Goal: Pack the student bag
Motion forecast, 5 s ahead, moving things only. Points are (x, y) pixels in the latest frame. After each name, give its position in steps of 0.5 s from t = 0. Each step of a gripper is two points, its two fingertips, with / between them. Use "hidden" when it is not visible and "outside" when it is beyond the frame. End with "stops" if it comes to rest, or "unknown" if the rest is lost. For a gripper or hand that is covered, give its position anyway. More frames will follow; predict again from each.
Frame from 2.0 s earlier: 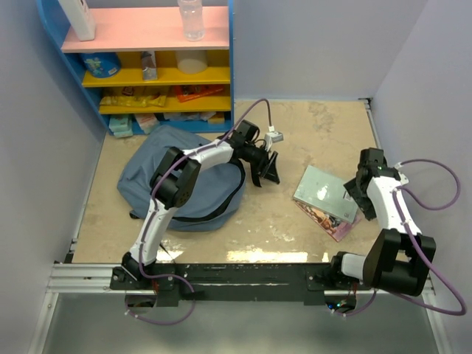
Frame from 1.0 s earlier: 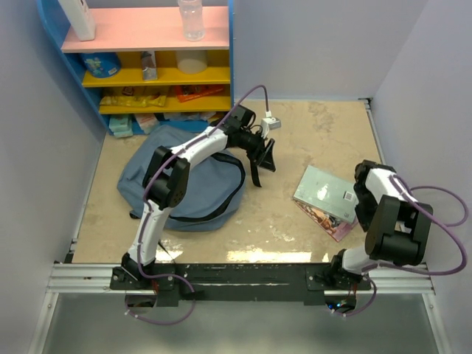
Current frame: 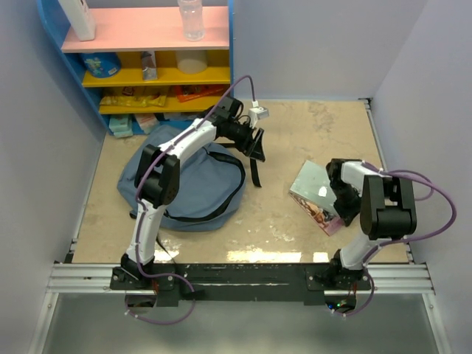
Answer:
pale green book: (322, 190) (305, 158) (299, 144) (299, 143) (299, 143) (299, 143) (297, 145) (281, 156) (279, 169) (277, 172) (277, 173)
pink illustrated book: (321, 207) (300, 170) (291, 153) (290, 151) (290, 151) (290, 151) (290, 150) hidden hidden hidden hidden
robot's left gripper: (258, 154)/(265, 160) (257, 155)/(263, 161) (257, 152)/(264, 159) (260, 150)/(271, 156) (265, 146)/(278, 151) (267, 146)/(281, 149) (271, 143)/(284, 145) (266, 145)/(279, 150) (265, 158)/(277, 164) (261, 162)/(271, 167) (255, 157)/(265, 162)
robot's right gripper: (347, 224)/(347, 224) (323, 195)/(323, 195) (299, 186)/(299, 186) (315, 149)/(328, 161) (321, 126)/(334, 138) (312, 126)/(325, 137) (301, 130)/(312, 139) (286, 156)/(297, 163) (285, 169)/(295, 177) stops

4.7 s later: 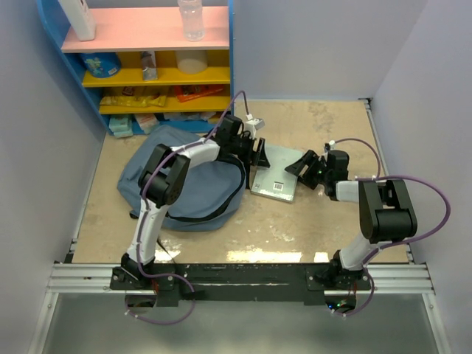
robot's left gripper: (258, 161)/(269, 165) (257, 160)/(267, 164) (257, 164)/(267, 168) (259, 168)/(270, 173) (256, 168)/(267, 174) (256, 166)/(267, 172) (259, 167)/(270, 173) (261, 168)/(272, 174) (266, 170)/(277, 176) (263, 172)/(275, 178) (257, 173)/(268, 179)

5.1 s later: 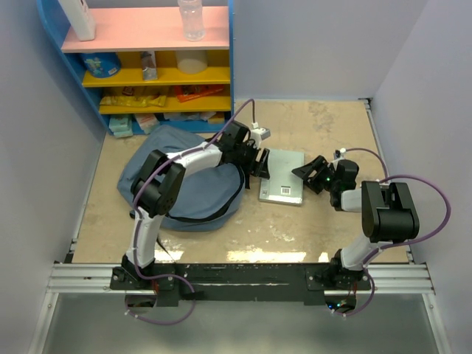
robot's left gripper: (258, 171)/(269, 177) (262, 172)/(273, 178) (261, 173)/(272, 180) (263, 174)/(274, 180) (264, 174)/(276, 181) (267, 177)/(279, 183) (268, 176)/(279, 183) (264, 173)/(276, 180) (268, 172)/(279, 178) (259, 159)/(273, 170) (231, 173)/(239, 195)
robot's right gripper: (292, 171)/(300, 180) (292, 171)/(300, 180) (292, 171)/(300, 180) (293, 172)/(300, 180) (293, 179)/(299, 187) (294, 186)/(302, 196) (297, 174)/(305, 183) (285, 180)/(292, 189) (282, 176)/(285, 180) stops

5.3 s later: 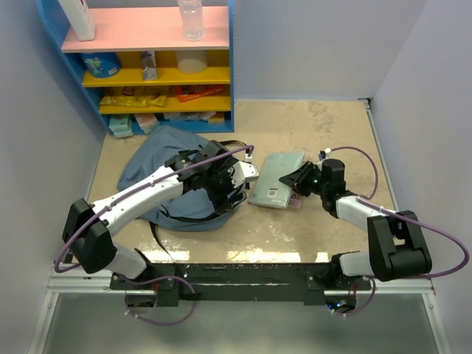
blue backpack: (182, 179) (183, 179) (186, 175) (191, 171) (189, 174) (183, 177) stops
pale green book: (277, 180) (278, 176) (273, 170) (249, 162) (221, 162) (201, 174) hidden hidden hidden hidden hidden
robot's left gripper: (225, 189)/(232, 210) (225, 200)/(225, 200) (218, 155)/(218, 155) (215, 146)/(215, 146) (216, 151)/(216, 151) (215, 155)/(215, 155) (217, 159)/(217, 159) (219, 152)/(224, 161) (231, 140)/(244, 164) (267, 176)/(278, 191) (265, 175)/(280, 186)
robot's right gripper: (281, 179)/(283, 182) (281, 179)/(284, 182) (282, 167)/(284, 169) (252, 170)/(254, 172) (221, 150)/(223, 152) (203, 175)/(205, 176) (176, 172)/(179, 174) (195, 171)/(212, 177) (275, 162)/(292, 173) (299, 168)/(317, 181) (298, 181)/(315, 192)

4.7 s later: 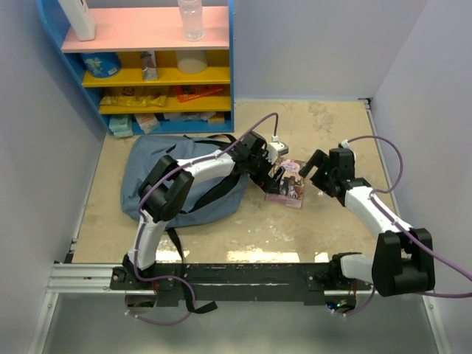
pink illustrated book: (286, 182) (286, 182) (289, 184) (276, 189) (276, 190) (276, 190) (279, 191) stops
robot's left gripper: (266, 179)/(279, 192) (266, 173)/(281, 184) (274, 175)/(287, 185) (281, 184)/(288, 188) (274, 179)/(283, 186) (257, 188)/(268, 195) (261, 190)/(272, 195) (266, 192)/(276, 196) stops
robot's right gripper: (300, 172)/(319, 185) (297, 179)/(313, 191) (295, 175)/(307, 184) (292, 178)/(301, 186) (291, 185)/(302, 194) (291, 175)/(303, 183) (285, 177)/(295, 183) (287, 188)/(293, 192) (286, 186)/(296, 192) (286, 184)/(295, 190) (284, 187)/(292, 192)

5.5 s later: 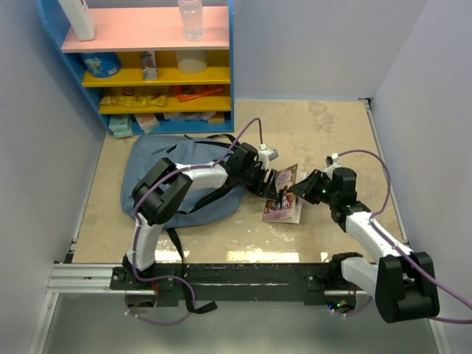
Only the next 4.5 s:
pink illustrated book: (282, 195) (281, 185) (279, 175) (278, 166) (274, 150) (277, 152) (284, 162) (291, 173) (292, 179) (289, 181)
robot's left gripper: (268, 194)/(278, 199) (266, 193)/(280, 199) (269, 184)/(273, 179) (271, 178)/(271, 178) (268, 163)/(268, 162) (270, 166)/(270, 166) (273, 175)/(272, 174) (258, 148)/(271, 166) (228, 167)/(238, 185) (225, 170)/(237, 192)
robot's right gripper: (289, 188)/(291, 189) (293, 183)/(293, 183) (293, 168)/(293, 168) (292, 164)/(292, 165) (294, 156)/(310, 164) (281, 155)/(287, 161) (286, 157)/(286, 157) (295, 168)/(295, 168) (294, 175)/(294, 175) (291, 175)/(291, 176)

